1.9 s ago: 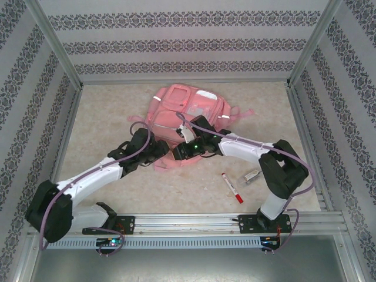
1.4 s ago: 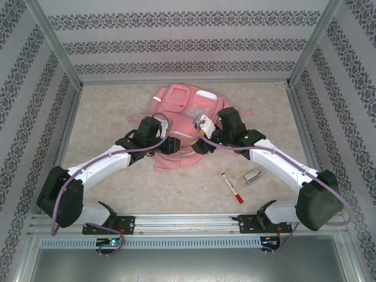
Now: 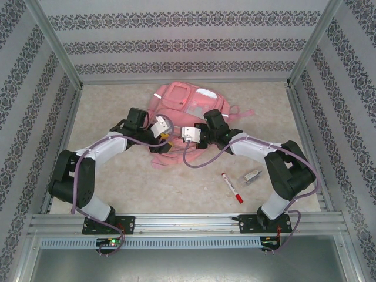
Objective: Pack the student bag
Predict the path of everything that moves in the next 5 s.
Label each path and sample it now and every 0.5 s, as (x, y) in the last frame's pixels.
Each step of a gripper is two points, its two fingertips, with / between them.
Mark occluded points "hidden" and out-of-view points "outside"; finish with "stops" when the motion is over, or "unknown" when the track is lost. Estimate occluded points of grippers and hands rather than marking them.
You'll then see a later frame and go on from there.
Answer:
pink backpack: (186, 123) (186, 123) (187, 124) (190, 124) (191, 125) (190, 130) (189, 132) (179, 133) (168, 135) stops
robot's left gripper: (168, 137)/(173, 146) (174, 136)/(176, 144) (177, 138)/(178, 144) (179, 139)/(179, 139) (164, 136)/(164, 136) (167, 141)/(167, 141) (158, 140)/(158, 140) (151, 140)/(151, 140) (154, 153)/(154, 153) (151, 153)/(151, 153) (148, 153)/(148, 153)
robot's right gripper: (187, 137)/(187, 137) (186, 138)/(186, 138) (186, 137)/(186, 137) (188, 139)/(188, 139) (194, 137)/(194, 135) (177, 148)/(180, 137) (179, 141)/(179, 140) (184, 133)/(185, 129) (169, 147)/(170, 136) (165, 153)/(164, 144) (164, 148)/(164, 148)

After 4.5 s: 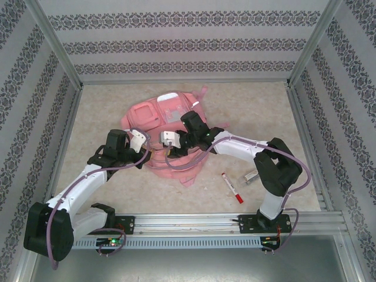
pink backpack: (167, 134) (167, 134) (170, 133) (172, 133) (173, 133) (173, 131) (174, 129) (175, 128) (176, 128) stops
white marker with red cap: (232, 188) (232, 188) (232, 188) (232, 188) (232, 188) (232, 188) (230, 188) (226, 187) (218, 181) (192, 153) (179, 138)
robot's left gripper: (152, 153)/(152, 153) (148, 153)/(148, 153) (143, 148)/(143, 148) (138, 137)/(148, 150) (162, 139)/(165, 154) (172, 145)/(171, 163) (170, 148)/(170, 148) (168, 134)/(168, 134) (170, 132)/(170, 132) (174, 133)/(174, 133) (175, 129)/(175, 129)
robot's right gripper: (164, 153)/(164, 144) (164, 148)/(164, 148) (167, 147)/(167, 147) (178, 158)/(179, 136) (215, 129)/(234, 133) (216, 153)/(233, 158) (215, 164)/(232, 168) (221, 183)/(232, 185) (221, 178)/(222, 179) (192, 141)/(192, 141) (189, 129)/(194, 140)

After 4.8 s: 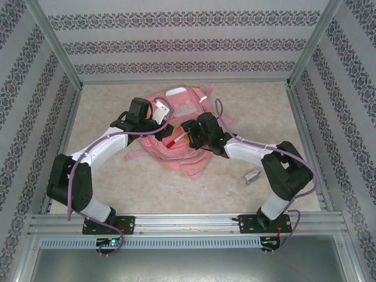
small clear plastic case: (251, 177) (251, 177) (251, 177) (251, 177) (234, 164) (195, 138) (184, 131) (183, 130) hidden hidden hidden
robot's left gripper: (175, 129)/(175, 129) (175, 129)/(175, 129) (176, 129)/(176, 129) (176, 129)/(176, 129) (176, 130)/(176, 130) (177, 129)/(177, 129) (176, 126)/(176, 126) (177, 127)/(177, 127) (177, 125)/(177, 125) (170, 125)/(175, 127) (161, 122)/(171, 123)
robot's right gripper: (182, 127)/(185, 137) (220, 144)/(226, 156) (246, 175)/(257, 191) (245, 177)/(252, 183) (225, 159)/(231, 166) (186, 128)/(190, 137) (186, 128)/(192, 140) (180, 137)/(182, 138) (173, 135)/(174, 136) (186, 141)/(190, 148) (204, 142)/(212, 150)

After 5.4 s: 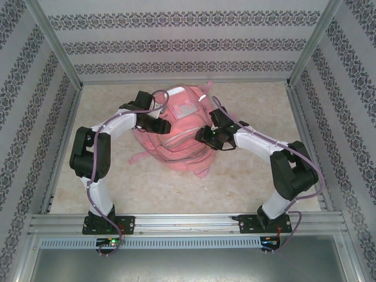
pink backpack: (177, 128) (175, 133) (171, 135) (168, 135) (169, 135) (172, 137) (170, 137) (167, 133) (177, 129) stops
robot's left gripper: (161, 131)/(169, 132) (166, 149)/(173, 151) (171, 148)/(172, 158) (173, 146)/(173, 158) (178, 150)/(178, 150) (181, 152)/(181, 152) (180, 150)/(180, 150) (171, 147)/(171, 149) (161, 129)/(163, 141) (171, 143)/(169, 152) (171, 149)/(171, 149)
robot's right gripper: (198, 140)/(205, 144) (199, 130)/(205, 133) (206, 131)/(215, 135) (202, 150)/(212, 153) (183, 162)/(191, 161) (184, 156)/(189, 156) (193, 152)/(193, 152) (197, 148)/(197, 148) (172, 156)/(172, 156) (171, 159)/(171, 159) (187, 153)/(187, 153)

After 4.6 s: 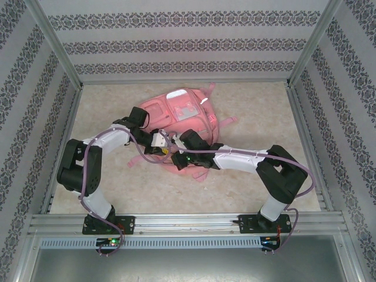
robot's left gripper: (171, 147)/(169, 152) (171, 149)/(171, 149) (156, 134)/(156, 136) (160, 128)/(162, 142) (174, 140)/(173, 147) (174, 143)/(174, 143) (173, 144)/(173, 144) (174, 147)/(174, 147) (173, 147)/(173, 147) (172, 150)/(172, 150) (177, 124)/(179, 145)
robot's right gripper: (173, 159)/(173, 159) (195, 150)/(195, 150) (197, 144)/(197, 144) (182, 150)/(182, 150) (182, 152)/(182, 152) (196, 148)/(196, 148) (198, 144)/(198, 144) (200, 147)/(200, 147) (204, 142)/(204, 142) (204, 143)/(207, 140) (217, 128)/(236, 117)

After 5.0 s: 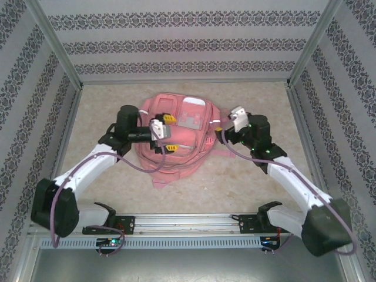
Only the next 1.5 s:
robot's left gripper: (176, 123)/(178, 145) (113, 116)/(133, 121) (112, 133)/(132, 133) (111, 133)/(130, 133)
robot's right gripper: (218, 128)/(237, 117) (243, 130)/(265, 128) (243, 132)/(263, 132) (244, 128)/(264, 129)

